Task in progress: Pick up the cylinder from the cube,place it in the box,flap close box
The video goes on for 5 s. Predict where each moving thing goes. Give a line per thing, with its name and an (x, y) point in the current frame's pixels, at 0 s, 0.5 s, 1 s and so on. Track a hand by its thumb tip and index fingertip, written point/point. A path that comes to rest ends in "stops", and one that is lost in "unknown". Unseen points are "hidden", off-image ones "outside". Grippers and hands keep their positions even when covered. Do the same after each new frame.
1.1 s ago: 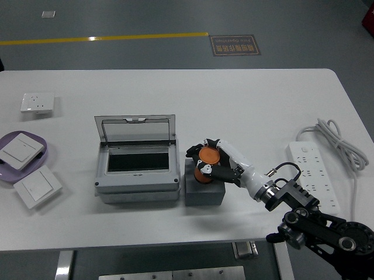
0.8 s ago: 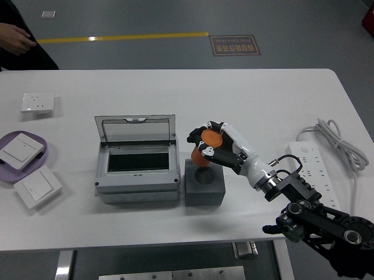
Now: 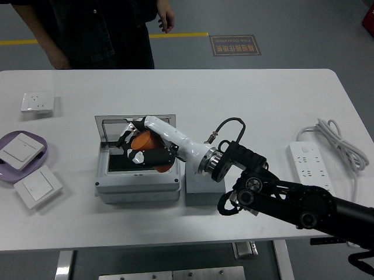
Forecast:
orange cylinder: (153, 151) (158, 155) (155, 163) (148, 163) (140, 165) (136, 166) stops
transparent hinged box lid: (136, 129) (136, 129) (136, 129) (136, 129) (136, 129) (136, 130) (136, 130) (136, 139) (137, 155) (138, 158) (138, 158)
white and black robot hand: (128, 152)/(119, 145) (136, 163)/(129, 155) (130, 172)/(123, 159) (127, 171)/(117, 157) (119, 172)/(107, 149) (119, 143)/(111, 115) (134, 125)/(130, 101) (142, 140)/(138, 120) (142, 156)/(136, 136) (162, 136)/(157, 116) (210, 99)/(209, 81)
human hand on the left: (71, 68)/(67, 73) (89, 58)/(86, 64) (116, 90)/(112, 103) (122, 116)/(97, 145) (123, 116)/(98, 147) (124, 116)/(98, 147) (124, 117)/(98, 147) (122, 119)/(98, 147) (118, 107)/(99, 132) (60, 55)/(56, 75) outside
human hand on the right: (164, 30)/(167, 33) (180, 55)/(187, 58) (181, 98)/(188, 118) (163, 115)/(181, 142) (160, 116)/(178, 141) (160, 115)/(178, 143) (161, 115)/(179, 144) (162, 117)/(181, 139) (166, 108)/(180, 121) (142, 76)/(148, 81) outside

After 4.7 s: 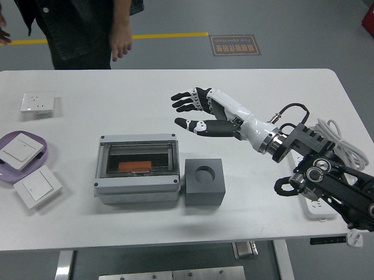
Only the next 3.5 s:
white and black robot hand: (175, 121)/(171, 99) (233, 85)/(234, 69) (254, 84)/(252, 72) (262, 80)/(261, 69) (269, 76)/(267, 66) (274, 72)/(272, 62) stops

